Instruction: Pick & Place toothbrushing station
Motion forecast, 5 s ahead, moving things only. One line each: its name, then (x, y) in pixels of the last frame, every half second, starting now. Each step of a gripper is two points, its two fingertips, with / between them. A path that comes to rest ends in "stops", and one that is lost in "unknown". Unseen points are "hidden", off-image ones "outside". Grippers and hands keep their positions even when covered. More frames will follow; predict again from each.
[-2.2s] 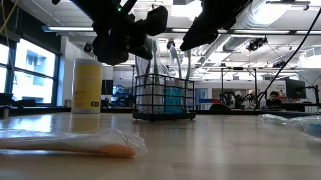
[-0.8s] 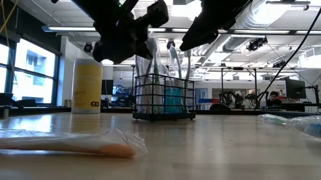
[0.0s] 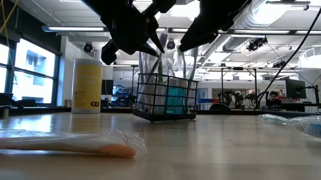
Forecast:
wrapped purple toothbrush: (150, 74) (147, 76) (145, 76) stops
robot's left gripper: (164, 52)/(160, 55) (156, 59)/(152, 61) (150, 53)/(146, 55) (144, 55)/(140, 57) (142, 47)/(138, 48) (135, 27)/(131, 30) (135, 23)/(132, 26) (143, 49)/(138, 53) (154, 35)/(151, 39) outside (103, 13)/(101, 10)
robot's right gripper: (181, 44)/(180, 50) (181, 44)/(180, 50) (181, 44)/(180, 50) (182, 44)/(180, 50) (182, 45)/(180, 51) (182, 45)/(180, 51) (182, 45)/(181, 51) (182, 45)/(181, 51) (185, 43)/(183, 50) (203, 59)/(201, 65) (260, 88)/(263, 86)

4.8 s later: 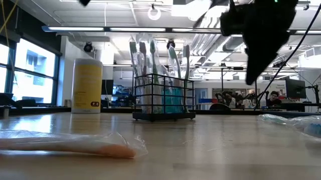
robot's left gripper: outside (103, 31)/(101, 29) (102, 35)/(99, 34) (100, 38)/(98, 36) (102, 35)/(100, 33) (102, 37)/(100, 35) (113, 40)/(111, 39) (122, 33)/(122, 32) (127, 24)/(127, 23) stops
robot's right gripper: (247, 84)/(248, 86) (276, 91)/(279, 90) (304, 92)/(315, 88) (320, 108)/outside outside (312, 103)/(291, 99) (314, 111)/(287, 109) (316, 114)/(288, 110) outside/(299, 109) outside outside/(319, 139)

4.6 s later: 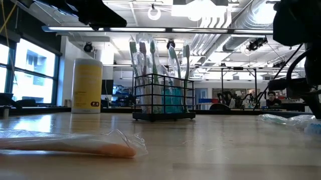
wrapped dark blue toothbrush: (307, 122) (301, 121) (294, 120) (275, 111) (245, 71) (219, 36) (195, 34) (187, 51) (180, 69) (176, 76) (176, 77)
wrapped green toothbrush: (278, 120) (276, 120) (274, 121) (263, 120) (257, 120) stops
robot's left gripper: (127, 24)/(127, 23) (127, 26)/(126, 25) (126, 28)/(126, 27) (125, 29)/(125, 28) (124, 32)/(123, 31) (120, 39)/(120, 39) (118, 40)/(117, 39) stops
robot's right gripper: outside outside/(316, 140) (303, 139)/(301, 139) (267, 126)/(266, 126) (227, 72)/(226, 72) (205, 25)/(205, 25) (190, 20)/(190, 21) (179, 44)/(179, 44) (173, 63)/(173, 63) (174, 73)/(174, 73) (173, 70)/(175, 73)

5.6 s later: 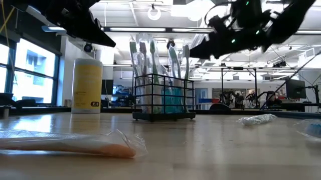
wrapped green toothbrush: (257, 120) (257, 120) (257, 120) (259, 119) (251, 118) (240, 116) (240, 99) (229, 52) (204, 45) (184, 37) (179, 46)
robot's left gripper: (116, 45)/(115, 44) (115, 45)/(114, 44) (119, 39)/(118, 38) (120, 37)/(119, 36) (121, 36)/(120, 35) (121, 36)/(120, 35) (120, 37)/(119, 36) (119, 39)/(118, 38) (118, 41)/(117, 40) (118, 40)/(117, 39) (115, 45)/(114, 44)
robot's right gripper: (183, 55)/(186, 56) (223, 47)/(219, 46) (244, 66)/(233, 61) (264, 116)/(247, 111) (258, 133)/(244, 130) (238, 135)/(237, 135) (221, 101)/(220, 100) (212, 48)/(212, 48) (202, 19)/(202, 19) (180, 23)/(180, 23) (174, 28)/(174, 28)

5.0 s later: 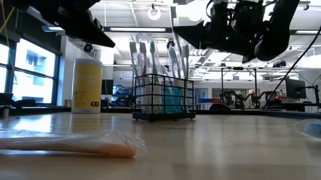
wrapped green toothbrush: (179, 46) (178, 69) (178, 69) (175, 61) (174, 60) (174, 67) (174, 67) (174, 68) (174, 67) (175, 66) (179, 63)
robot's right gripper: (174, 28)/(174, 28) (169, 54)/(169, 54) (169, 54)/(169, 55) (166, 41)/(165, 41) (165, 39)/(165, 39) (163, 51)/(163, 51) (163, 52)/(163, 53) (163, 53)/(163, 54) (163, 53)/(163, 54) (165, 47)/(165, 47) (172, 41)/(172, 41)

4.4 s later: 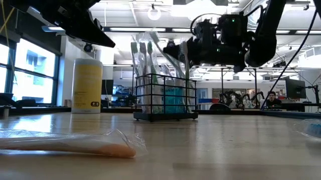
wrapped green toothbrush: (175, 66) (178, 64) (182, 61) (187, 66) (190, 73) (191, 77) stops
robot's left gripper: (115, 45)/(114, 44) (115, 45)/(114, 44) (115, 45)/(114, 44) (115, 45)/(114, 45) (115, 45)/(114, 44) (115, 45)/(114, 44) (115, 46)/(113, 45) (114, 47)/(112, 46) (115, 45)/(114, 44) (111, 51)/(110, 50) (110, 52)/(108, 51)
robot's right gripper: (164, 49)/(164, 50) (170, 41)/(170, 41) (175, 42)/(175, 42) (185, 44)/(185, 44) (191, 60)/(191, 60) (191, 67)/(191, 67) (203, 47)/(204, 53) outside outside outside outside

